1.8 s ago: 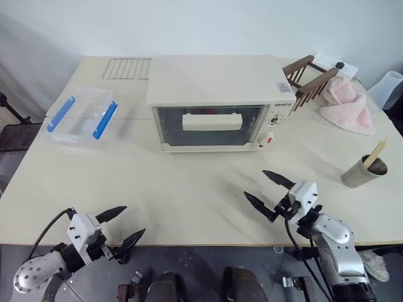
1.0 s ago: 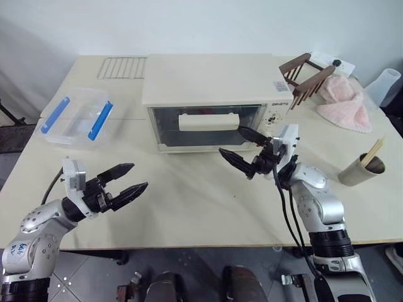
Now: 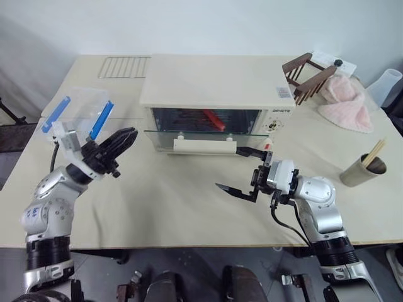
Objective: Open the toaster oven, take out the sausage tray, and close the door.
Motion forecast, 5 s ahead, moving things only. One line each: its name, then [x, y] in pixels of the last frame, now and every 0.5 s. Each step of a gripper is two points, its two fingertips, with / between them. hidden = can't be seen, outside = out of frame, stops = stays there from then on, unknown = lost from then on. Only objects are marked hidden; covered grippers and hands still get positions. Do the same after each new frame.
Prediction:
glass oven door with white handle: [206, 141] [208, 159] [207, 173] [205, 177] [202, 178] [200, 178] [200, 178] [201, 178] [206, 180] stops
ridged metal baking tray: [205, 116] [209, 116] [210, 116] [208, 116] [203, 117] [199, 117] [198, 118] [199, 126] [207, 143] [219, 160] [222, 163]
red sausage: [213, 118] [217, 118] [218, 118] [216, 118] [211, 118] [207, 117] [207, 119] [209, 127] [217, 144] [229, 160] [233, 162]
red sausage: hidden hidden hidden hidden hidden hidden hidden hidden [196, 128] [201, 144] [202, 147]
left gripper: [135, 128]/[138, 131] [161, 144]/[163, 147] [174, 164]/[175, 166] [171, 172]/[173, 176] [148, 166]/[159, 179] [137, 163]/[154, 181] [139, 161]/[155, 179] [136, 155]/[152, 172] [137, 156]/[152, 172] [146, 162]/[158, 176] [159, 165]/[164, 174]
right gripper: [229, 149]/[215, 183] [241, 178]/[233, 210] [255, 185]/[248, 216] [240, 156]/[230, 185] [206, 126]/[200, 142] [190, 119]/[189, 126] [188, 124]/[189, 128] [190, 136]/[191, 141] [197, 156]/[200, 162] [211, 175]/[214, 181] [215, 179]/[221, 186]

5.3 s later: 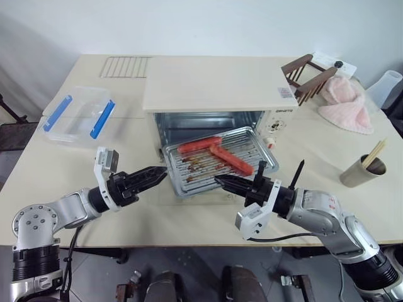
glass oven door with white handle: [205, 181] [206, 181] [206, 180] [205, 180] [208, 180] [208, 180] [209, 163] [210, 142] [213, 134] [213, 133] [223, 134]
ridged metal baking tray: [220, 160] [213, 165] [204, 168] [193, 172] [151, 188] [99, 193] [91, 177] [90, 170] [105, 179] [148, 201] [194, 194]
red sausage: [231, 160] [224, 163] [216, 172] [205, 182] [169, 198] [120, 188] [115, 173] [113, 166] [126, 179] [158, 203] [202, 203]
red sausage: [200, 145] [191, 150] [188, 160] [183, 174] [141, 190] [92, 198] [88, 184] [88, 176] [99, 182] [135, 195] [183, 186]
left gripper: [167, 167]/[167, 172] [194, 178]/[193, 182] [188, 178]/[188, 183] [179, 181]/[179, 186] [138, 199]/[140, 204] [96, 206]/[99, 211] [90, 192]/[93, 196] [89, 185]/[92, 189] [99, 193]/[102, 197] [132, 210]/[133, 214] [177, 198]/[176, 202]
right gripper: [213, 177]/[220, 184] [208, 181]/[213, 187] [222, 177]/[222, 197] [240, 172]/[234, 209] [268, 167]/[260, 185] [264, 184]/[265, 186] [262, 169]/[263, 171] [265, 147]/[266, 150] [271, 140]/[268, 149] [283, 169]/[271, 198] [299, 188]/[287, 220]

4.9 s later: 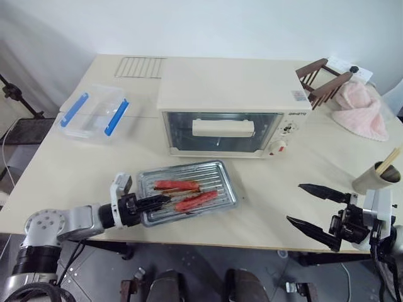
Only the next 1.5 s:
glass oven door with white handle: [220, 133] [234, 135] [233, 136] [215, 135]
ridged metal baking tray: [187, 193] [220, 198] [221, 203] [210, 203]
red sausage: [196, 201] [227, 213] [240, 220] [229, 218]
red sausage: [176, 185] [210, 189] [211, 193] [200, 192]
left gripper: [171, 198]/[170, 202] [201, 199]/[199, 202] [199, 202]/[198, 208] [164, 204]/[173, 219]
right gripper: [298, 185]/[286, 216] [305, 202]/[293, 235] [305, 204]/[293, 238] [303, 204]/[292, 238]

